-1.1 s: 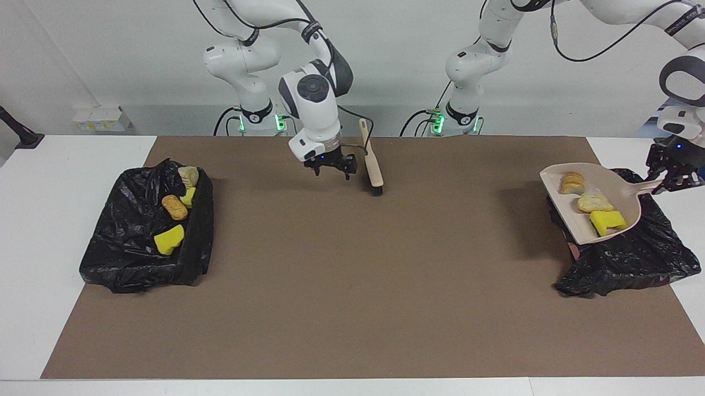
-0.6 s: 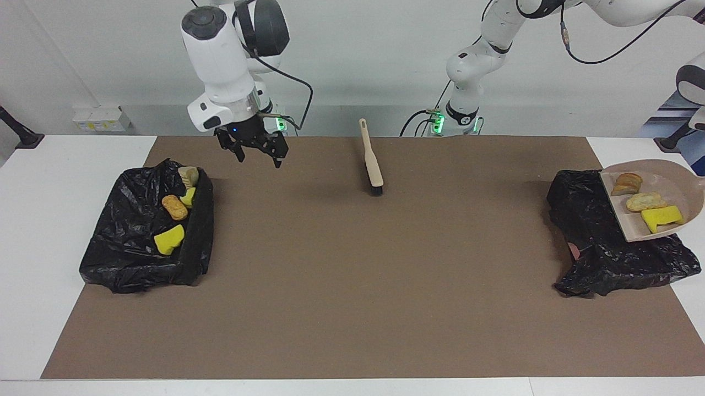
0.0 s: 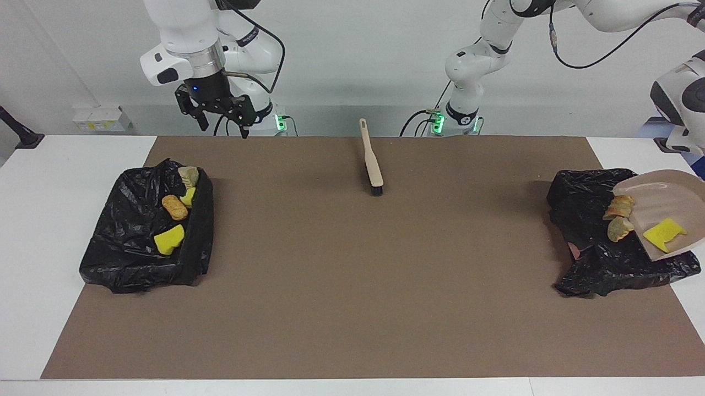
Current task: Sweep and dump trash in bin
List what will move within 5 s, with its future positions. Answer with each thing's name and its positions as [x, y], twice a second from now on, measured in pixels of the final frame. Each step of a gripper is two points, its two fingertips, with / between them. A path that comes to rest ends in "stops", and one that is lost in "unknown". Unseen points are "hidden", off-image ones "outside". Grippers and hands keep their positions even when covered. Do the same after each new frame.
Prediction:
beige dustpan: [669, 212] [673, 207] [649, 200] [604, 210] [544, 227] [484, 228] [429, 241] [404, 254] [397, 260] stops
oblong bread piece: [619, 228] [601, 227] [598, 227] hidden [598, 227] stops
yellow sponge piece: [664, 233] [655, 233] [647, 231] stops
robot's left gripper: outside outside outside [638, 165]/[650, 172] [566, 174]/[579, 179] [484, 174]/[496, 176] [415, 188]/[426, 189] [386, 211]/[396, 210] [378, 217]/[390, 216] [392, 218]/[423, 215] [460, 214]/[494, 212]
robot's right gripper: [204, 128]/[242, 135] [202, 129]/[240, 136] [192, 126]/[229, 135] stops

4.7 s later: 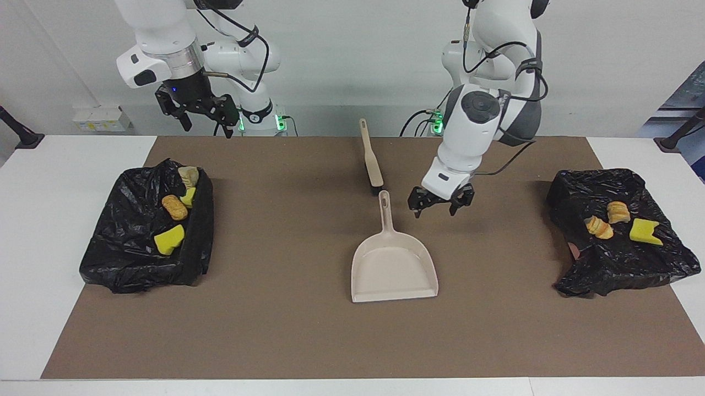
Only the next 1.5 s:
robot's left gripper: [421, 216]/[454, 213] [492, 211]/[527, 210] [533, 181]/[570, 182] [530, 157]/[567, 159]

